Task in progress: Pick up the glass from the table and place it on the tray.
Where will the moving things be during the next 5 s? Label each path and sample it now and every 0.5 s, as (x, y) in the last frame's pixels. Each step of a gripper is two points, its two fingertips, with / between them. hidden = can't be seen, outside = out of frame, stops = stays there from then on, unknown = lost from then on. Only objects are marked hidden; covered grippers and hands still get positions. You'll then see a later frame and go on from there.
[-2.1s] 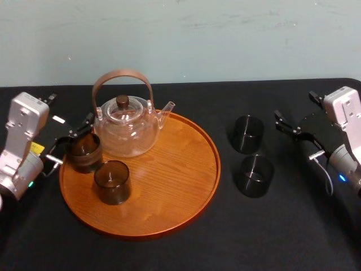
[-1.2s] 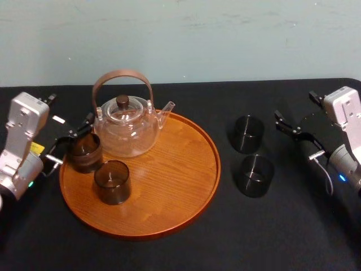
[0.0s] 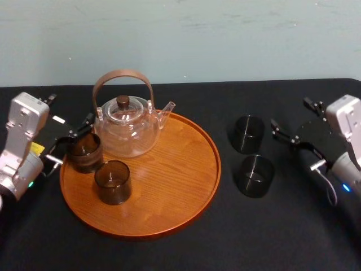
robot's right gripper: (273, 120)/(304, 101) (274, 166)/(305, 141) (268, 183)/(297, 158) (258, 191)/(285, 169) (260, 189)/(286, 168) (251, 183)/(277, 163) (241, 181)/(266, 161) (239, 180)/(263, 160) stops

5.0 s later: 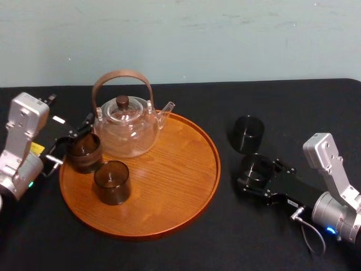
smoky glass cup: (254, 174) (228, 172) (196, 173) (178, 178) (170, 185) (168, 189) stops
robot's right gripper: (239, 178)/(261, 160) (212, 179)/(233, 157) (177, 182)/(196, 157) (158, 185)/(177, 160) (152, 192)/(171, 167) (152, 195)/(170, 170) (152, 196)/(172, 168) (155, 178)/(177, 148) (195, 168)/(219, 139) (249, 160)/(276, 138) (255, 153)/(282, 136)

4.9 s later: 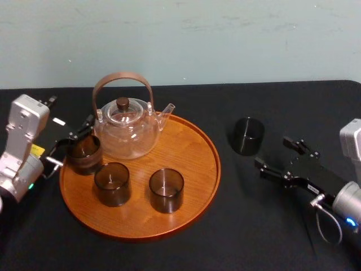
smoky glass cup: (248, 135) (248, 135) (248, 135) (248, 135) (248, 135) (248, 135) (248, 135) (248, 135) (248, 135) (240, 134) (218, 132)
robot's right gripper: (257, 154)/(284, 137) (255, 148)/(282, 133) (255, 148)/(282, 133) (256, 145)/(283, 131) (250, 132)/(276, 118) (239, 129)/(264, 116) (235, 130)/(259, 118) (233, 134)/(257, 121) (234, 133)/(256, 122) (231, 132)/(253, 120) (201, 128)/(221, 113)

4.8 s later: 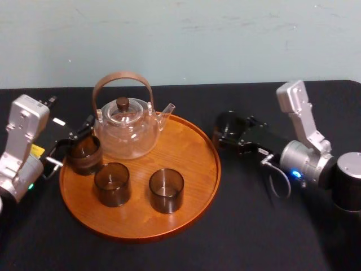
smoky glass cup: (229, 130) (201, 133) (190, 139) (184, 146) stops
robot's right gripper: (215, 129)/(236, 115) (184, 132)/(203, 115) (173, 141)/(191, 124) (170, 146)/(188, 128) (169, 148)/(187, 130) (169, 149)/(187, 131) (169, 151)/(187, 133) (168, 145)/(188, 124) (171, 136)/(193, 114) (188, 127)/(210, 105) (222, 123)/(246, 104)

